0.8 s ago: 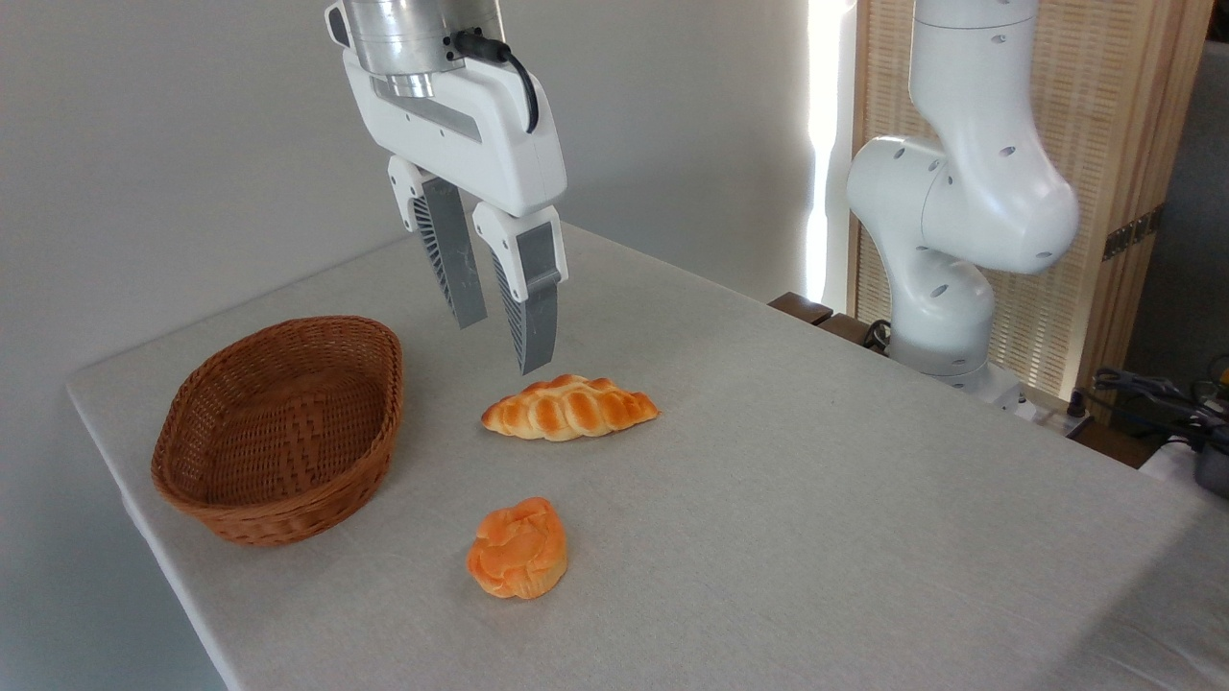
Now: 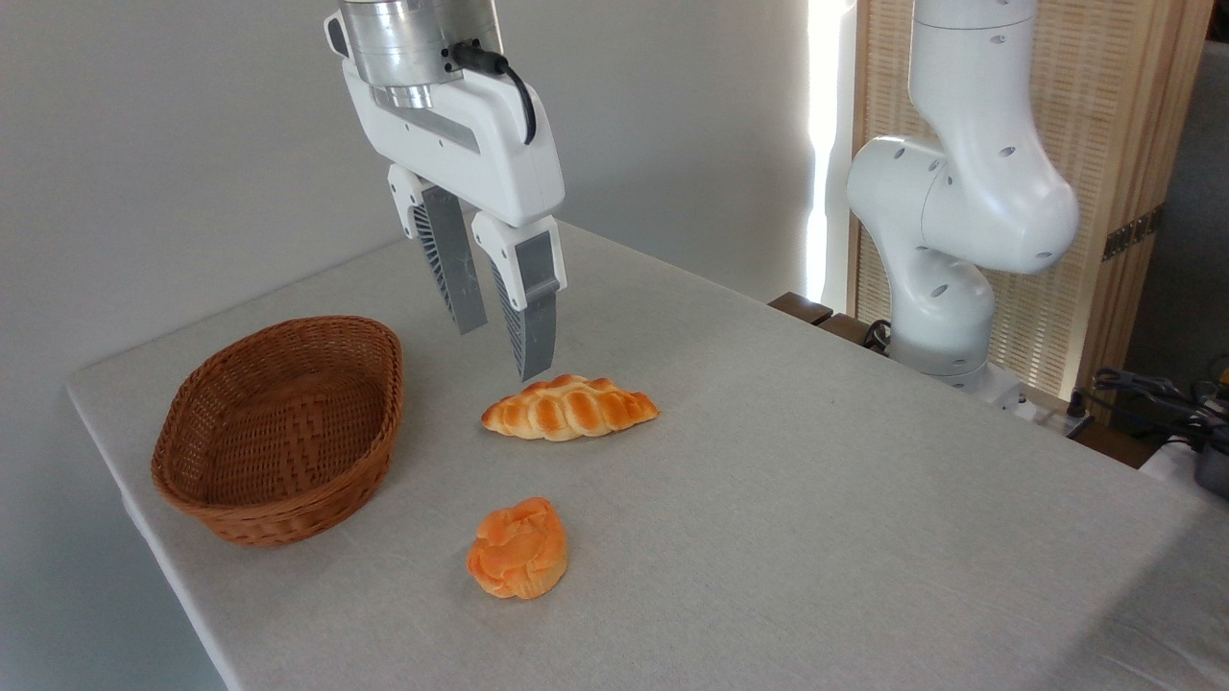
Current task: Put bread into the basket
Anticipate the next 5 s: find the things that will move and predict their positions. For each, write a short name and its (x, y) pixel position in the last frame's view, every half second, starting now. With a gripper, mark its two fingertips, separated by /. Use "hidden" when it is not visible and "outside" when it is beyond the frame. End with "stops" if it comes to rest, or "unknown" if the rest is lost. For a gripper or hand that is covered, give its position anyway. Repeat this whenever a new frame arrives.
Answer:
long golden croissant: (568, 409) (568, 409) (568, 409) (568, 409) (568, 409) (568, 409) (566, 406) (563, 402) (522, 344) (363, 326) (305, 355)
white gripper with gray fingers: (536, 374)/(472, 330) (541, 393)/(503, 344) (545, 411)/(533, 357) (558, 418)/(559, 364) (572, 427)/(576, 373) (571, 441)/(573, 385) (566, 435)/(568, 392) (562, 424)/(564, 396) (522, 365)/(526, 342) (365, 345)/(373, 322) (313, 372)/(315, 349)

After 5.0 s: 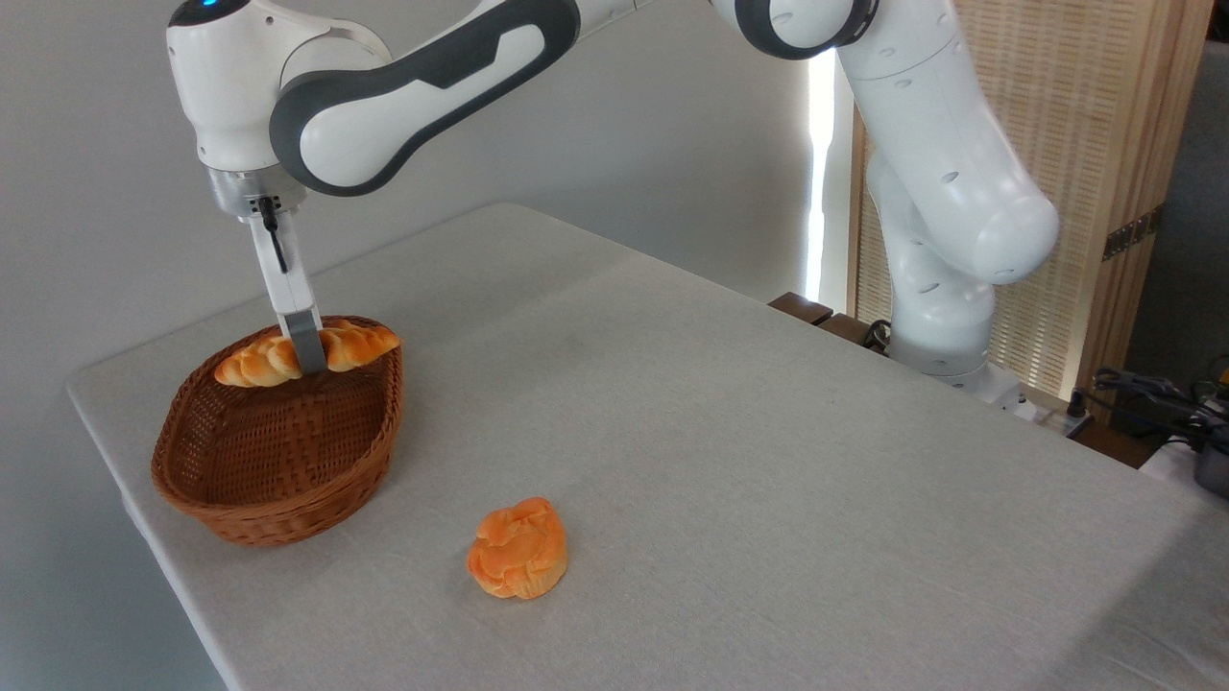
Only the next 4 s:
long golden croissant: (305, 355) (305, 357) (305, 375) (305, 397) (305, 411) stops
white gripper with gray fingers: (313, 372)/(315, 349) (313, 376)/(315, 353) (307, 380)/(308, 345) (297, 379)/(297, 335) (341, 352)/(320, 307) (446, 335)/(395, 291) (520, 351)/(457, 308) (532, 357)/(467, 315) (532, 357)/(467, 315)

